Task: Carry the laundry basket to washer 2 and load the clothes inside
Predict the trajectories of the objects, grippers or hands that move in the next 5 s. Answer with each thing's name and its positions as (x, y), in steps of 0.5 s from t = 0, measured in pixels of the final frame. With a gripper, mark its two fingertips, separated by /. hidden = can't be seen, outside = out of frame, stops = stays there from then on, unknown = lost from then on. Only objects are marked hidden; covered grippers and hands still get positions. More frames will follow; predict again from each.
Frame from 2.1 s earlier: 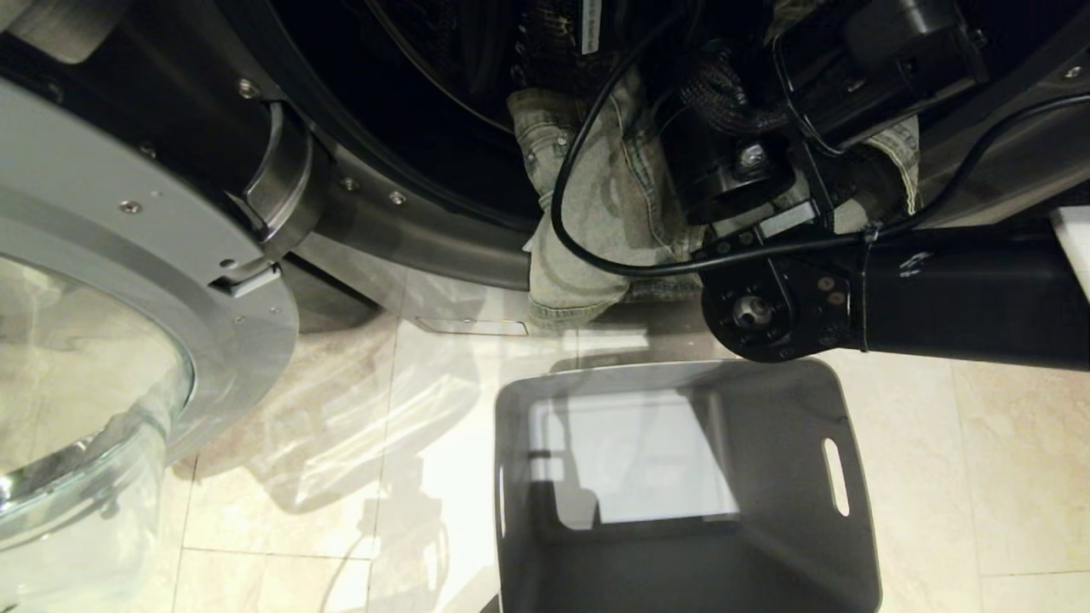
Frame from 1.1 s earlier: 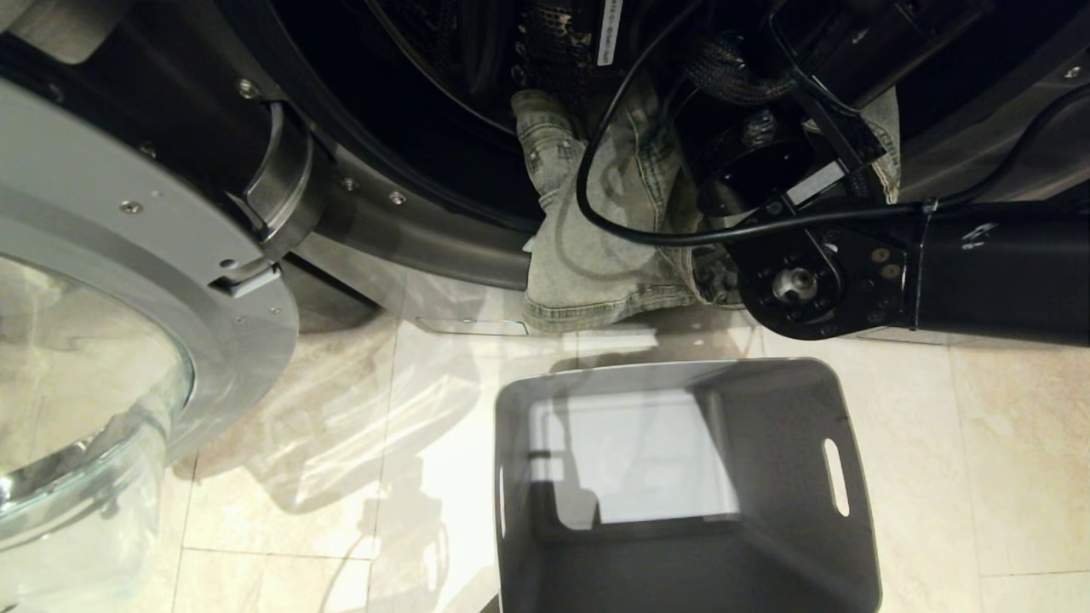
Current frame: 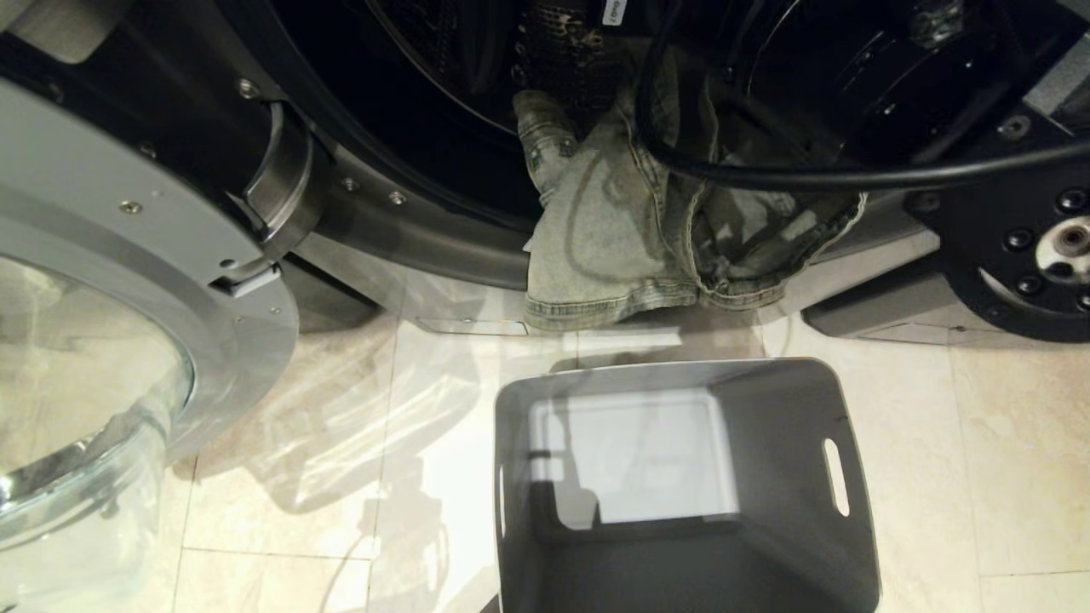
faded denim garment: (698, 163) (698, 163) (698, 163) (698, 163) (698, 163) (698, 163) (698, 163) (698, 160) (699, 151) (699, 141) (696, 133)
robot's right gripper: outside (559, 100)/(671, 88) (643, 232)/(648, 231) (672, 341)/(676, 339) (681, 331)/(685, 329) (672, 343)/(676, 341) (671, 353)/(675, 352) (658, 322)/(661, 321) (661, 279)/(665, 279) (668, 222)/(672, 222) (672, 200)/(676, 199)

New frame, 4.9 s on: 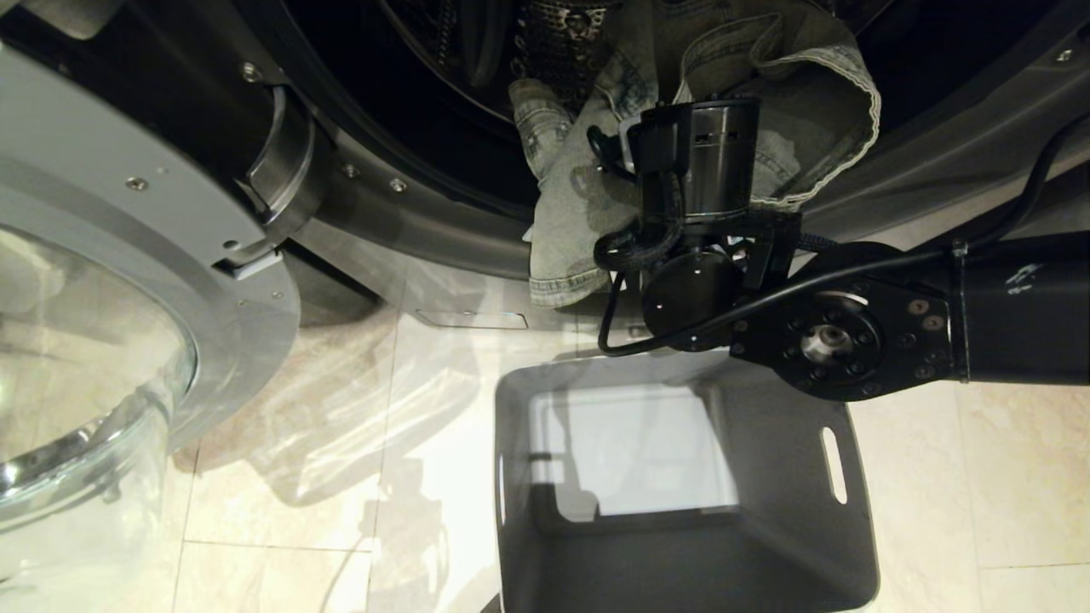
robot's right gripper: (670, 203)/(674, 202) (680, 198)/(684, 197) (674, 241)/(678, 239) (672, 217)/(676, 216) (663, 188)/(667, 187) (665, 141)/(669, 141) (662, 114)/(666, 114) outside outside outside outside

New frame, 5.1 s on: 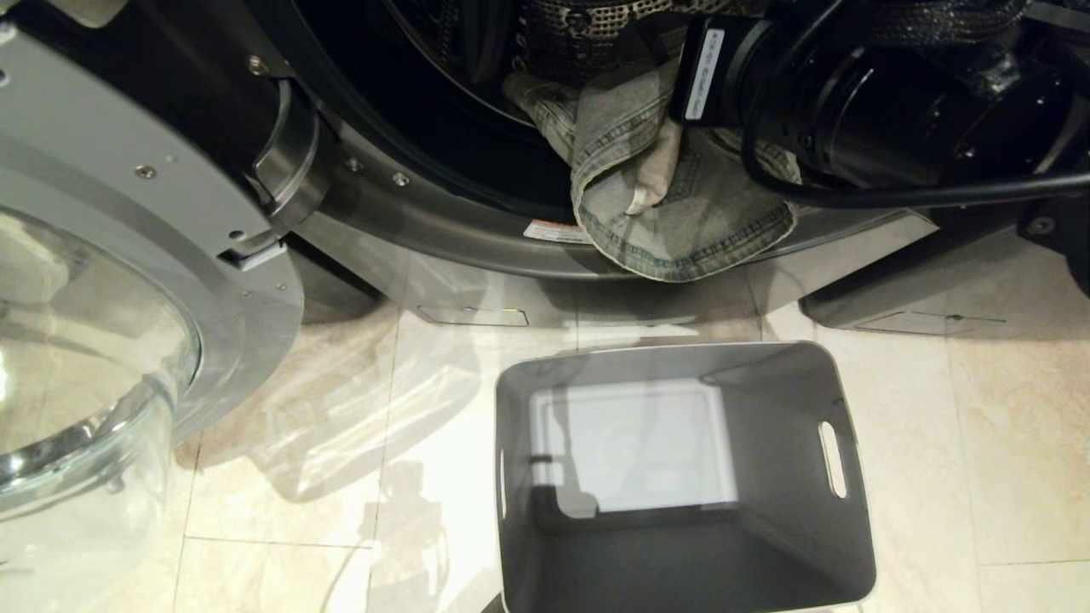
faded denim garment: (688, 133) (688, 133) (688, 133) (688, 133) (688, 133) (688, 133) (688, 130) (687, 121) (676, 103) (665, 85) (651, 69)
robot's right gripper: (689, 40)/(694, 41) (692, 190)/(697, 190) (708, 318)/(712, 316) (683, 333)/(686, 332) (662, 320)/(666, 319) (652, 305)/(655, 303) (661, 276)/(664, 275) (673, 229)/(677, 228) (687, 201)/(691, 199) (712, 161)/(717, 160) (690, 84)/(695, 84)

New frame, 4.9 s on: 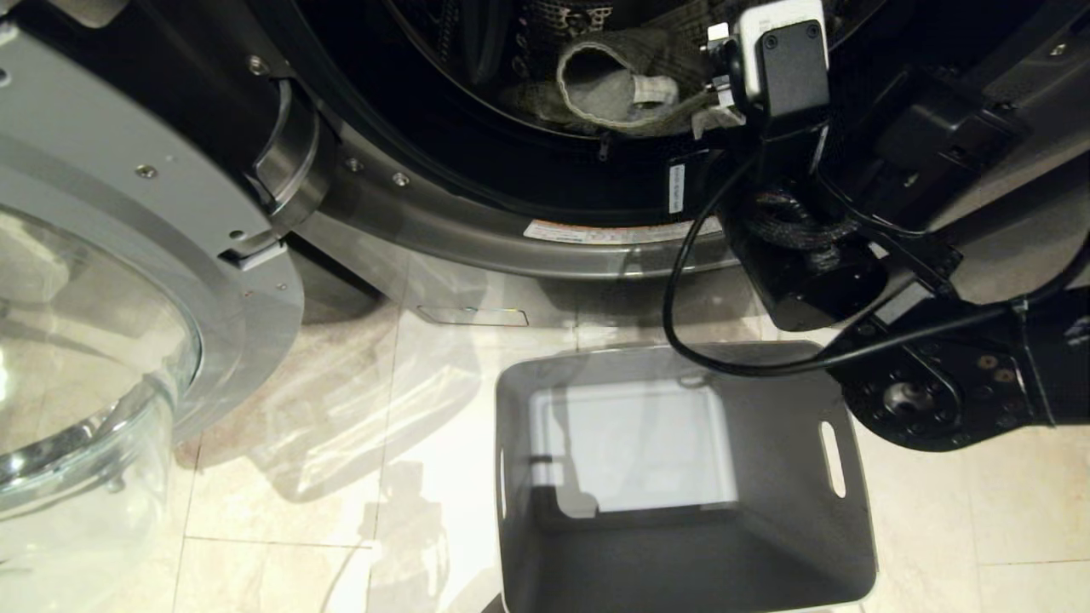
faded denim garment: (657, 72) (634, 62) (617, 55) (623, 60) (623, 55) (621, 58) (622, 62) (629, 68) (637, 72) stops
robot's right gripper: (703, 108)/(707, 107) outside outside (688, 9)/(693, 9) outside outside outside (686, 78)/(690, 78) (704, 72)/(708, 73) (708, 29)/(712, 30) (651, 62)/(656, 63)

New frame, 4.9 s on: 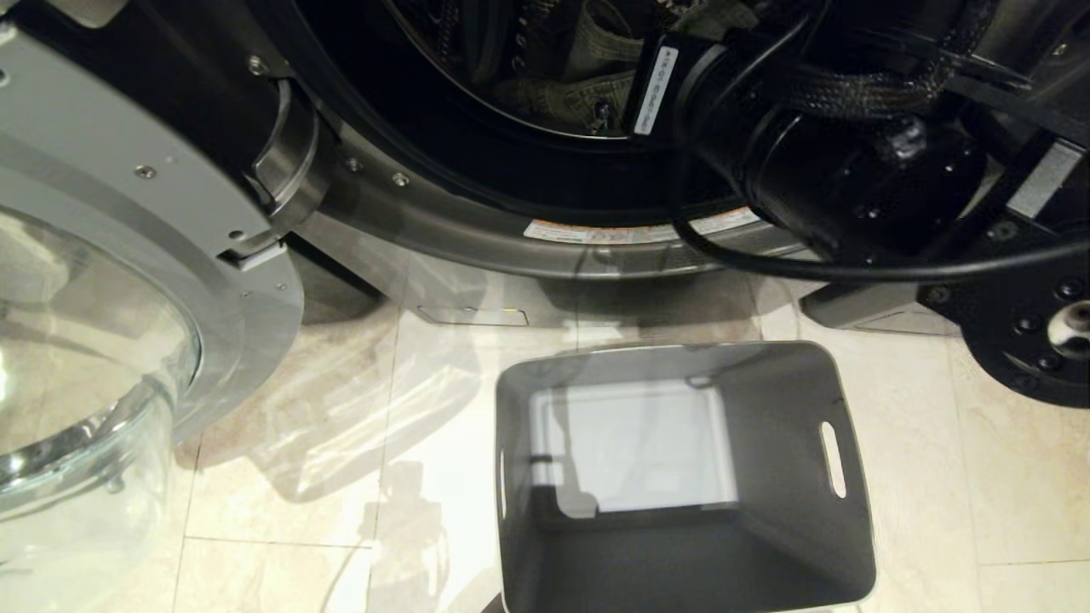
faded denim garment: (640, 73) (640, 73) (640, 73) (640, 73) (640, 73) (640, 73) (640, 73) (640, 73) (640, 73) (640, 73) (636, 101)
robot's right gripper: (657, 51)/(661, 52) (722, 209)/(726, 209) (926, 440)/(929, 438) (1016, 515)/(1019, 513) (1050, 603)/(1054, 601) outside outside outside stops

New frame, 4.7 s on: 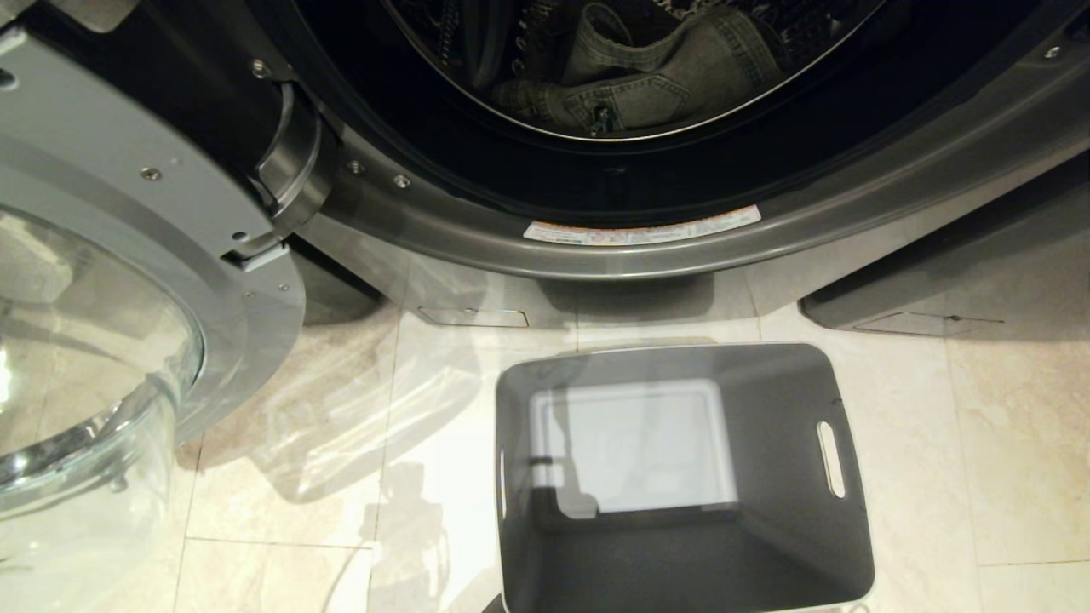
faded denim garment: (640, 73) (633, 114) (623, 159) (615, 198) (608, 235) (604, 267) (601, 295) (599, 305) stops

